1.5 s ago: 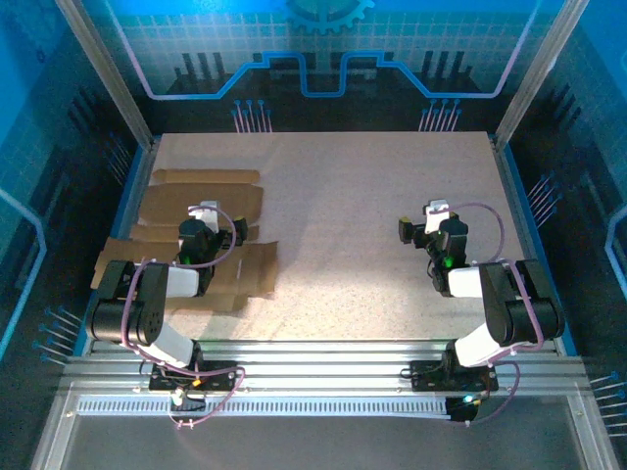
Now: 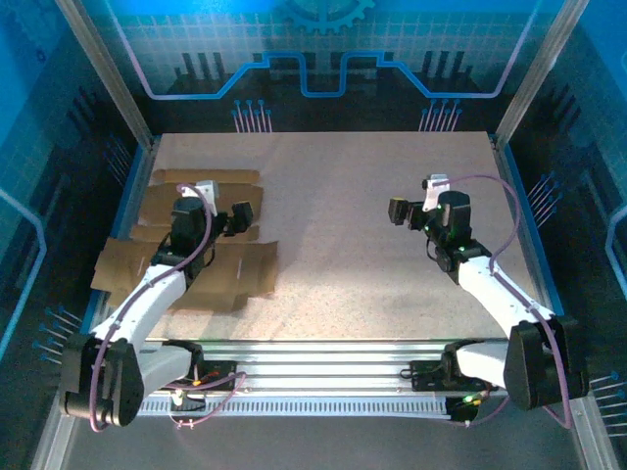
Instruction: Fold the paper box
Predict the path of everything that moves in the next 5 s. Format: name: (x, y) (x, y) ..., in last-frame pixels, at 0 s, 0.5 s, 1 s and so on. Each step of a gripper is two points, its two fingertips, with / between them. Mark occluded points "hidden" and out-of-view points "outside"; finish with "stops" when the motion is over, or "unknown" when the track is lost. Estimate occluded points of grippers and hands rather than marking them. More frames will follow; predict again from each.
brown cardboard box blank: (192, 244) (192, 244) (192, 244) (192, 244) (192, 244) (208, 245) (220, 246) stops
robot's left gripper: (212, 208)/(245, 205) (216, 246)/(244, 232) (213, 256)/(234, 236) (216, 257)/(235, 235) (221, 258)/(238, 236) (223, 257)/(238, 233) (234, 259)/(252, 238) (236, 265)/(257, 244) (240, 260)/(262, 242) (241, 255)/(263, 238) (241, 255)/(263, 239)
robot's right gripper: (396, 200)/(430, 198) (327, 240)/(353, 239) (277, 259)/(294, 260) (268, 267)/(282, 269) (267, 268)/(277, 269) (277, 265)/(280, 266) (346, 237)/(348, 239) (335, 249)/(341, 251) (313, 267)/(323, 268) (305, 268)/(315, 269) (306, 266)/(316, 268)

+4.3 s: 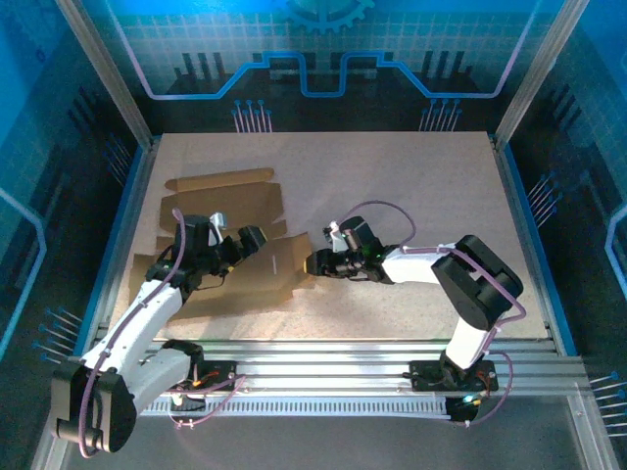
brown cardboard box blank: (224, 246) (224, 246) (224, 246) (224, 246) (224, 246) (239, 248) (262, 251) (266, 252) stops
robot's left gripper: (241, 256)/(263, 239) (241, 257)/(263, 241) (242, 254)/(263, 239) (242, 255)/(264, 240) (244, 260)/(265, 245) (246, 261)/(267, 246) (247, 249)/(270, 235) (242, 249)/(267, 234) (243, 225)/(269, 210) (238, 217)/(267, 204) (235, 225)/(264, 213)
robot's right gripper: (305, 267)/(315, 269) (306, 268)/(317, 269) (304, 268)/(314, 269) (302, 266)/(311, 267) (302, 267)/(307, 267) (313, 262)/(315, 262) (362, 243)/(365, 244) (341, 262)/(354, 261) (287, 286)/(314, 279) (275, 290)/(304, 284) (278, 294)/(309, 287)

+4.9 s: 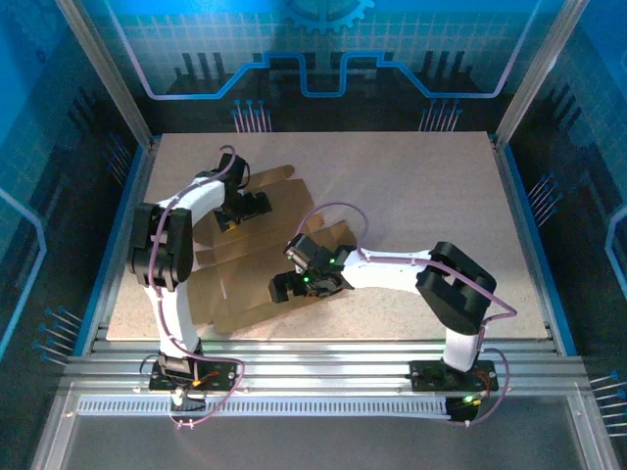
brown cardboard box blank: (266, 252) (276, 256) (286, 261) (299, 258) (313, 250) (312, 251) (311, 252) (310, 253) (313, 253) (333, 254) (333, 254)
robot's left gripper: (235, 225)/(264, 213) (236, 229)/(264, 217) (242, 252)/(266, 231) (266, 268)/(290, 248) (286, 265)/(310, 246) (263, 237)/(290, 222) (266, 229)/(295, 221) (264, 242)/(293, 234) (271, 266)/(300, 254) (302, 283)/(327, 267) (285, 262)/(312, 248)
robot's right gripper: (277, 294)/(308, 287) (286, 291)/(317, 285) (316, 265)/(347, 264) (332, 235)/(363, 237) (330, 213)/(359, 214) (338, 245)/(369, 243) (341, 276)/(372, 274) (344, 277)/(376, 277) (347, 240)/(378, 243) (320, 211)/(349, 213) (329, 225)/(359, 222)

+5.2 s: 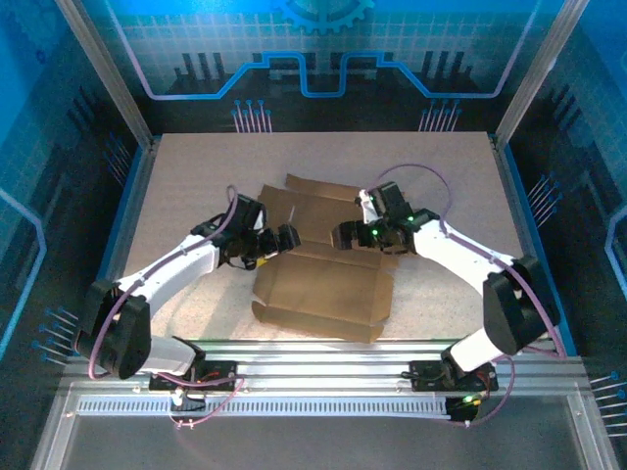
brown cardboard box blank: (333, 254) (333, 254) (333, 254) (333, 253) (332, 252) (332, 250) (329, 250) (321, 253) stops
robot's left gripper: (268, 257)/(296, 244) (258, 241)/(281, 234) (261, 243)/(284, 237) (268, 241)/(288, 235) (276, 240)/(295, 234) (291, 238)/(310, 233) (289, 243)/(307, 238) (281, 252)/(299, 244) (265, 220)/(285, 210) (254, 190)/(275, 181) (257, 188)/(279, 178)
robot's right gripper: (337, 239)/(366, 236) (324, 279)/(351, 272) (321, 284)/(349, 276) (323, 292)/(351, 284) (322, 290)/(350, 283) (320, 289)/(348, 281) (319, 287)/(348, 280) (319, 285)/(347, 278) (309, 269)/(338, 261) (299, 250)/(328, 244) (300, 254)/(329, 250)

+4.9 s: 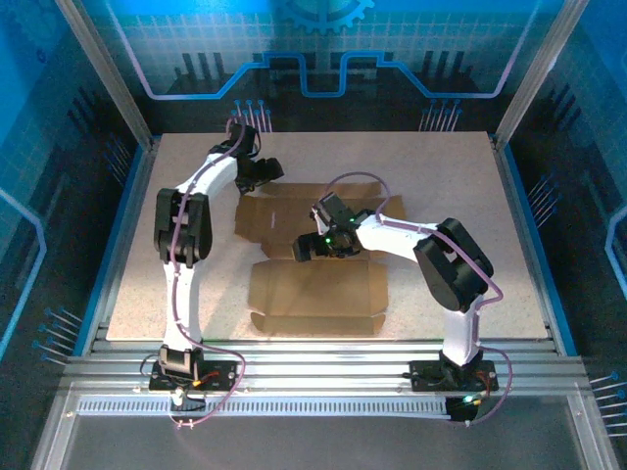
robot's left gripper: (254, 187)/(277, 177) (268, 190)/(289, 179) (276, 188)/(297, 178) (271, 181)/(294, 172) (277, 169)/(300, 161) (292, 178)/(314, 170) (263, 167)/(290, 159) (254, 173)/(281, 162) (265, 177)/(289, 165) (279, 177)/(302, 165) (286, 184)/(310, 173)

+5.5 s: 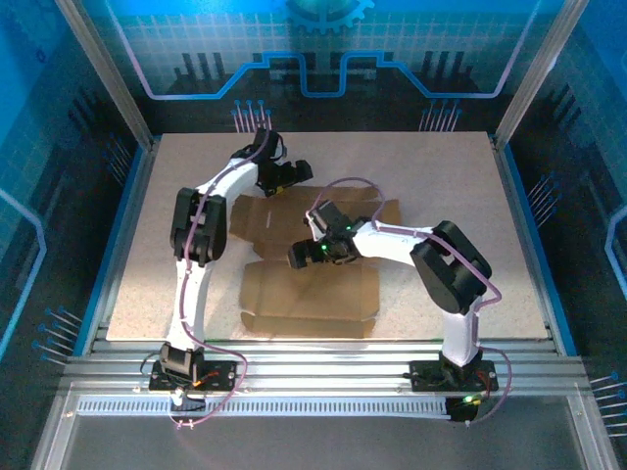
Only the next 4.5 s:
brown cardboard box blank: (312, 258) (320, 265) (320, 265) (320, 265) (321, 265) (323, 262) (327, 258) (330, 257) (334, 261) (333, 267)
robot's left gripper: (282, 189)/(307, 178) (247, 174)/(272, 160) (231, 207)/(253, 195) (236, 215)/(253, 208) (247, 219)/(254, 216) (251, 212)/(252, 212) (251, 215)/(252, 215) (258, 222)/(259, 222) (267, 238)/(269, 238) (257, 253)/(258, 253)
robot's right gripper: (295, 261)/(323, 253) (304, 277)/(333, 266) (306, 295)/(333, 281) (308, 302)/(334, 288) (309, 305)/(335, 291) (309, 301)/(336, 290) (313, 292)/(343, 284) stops

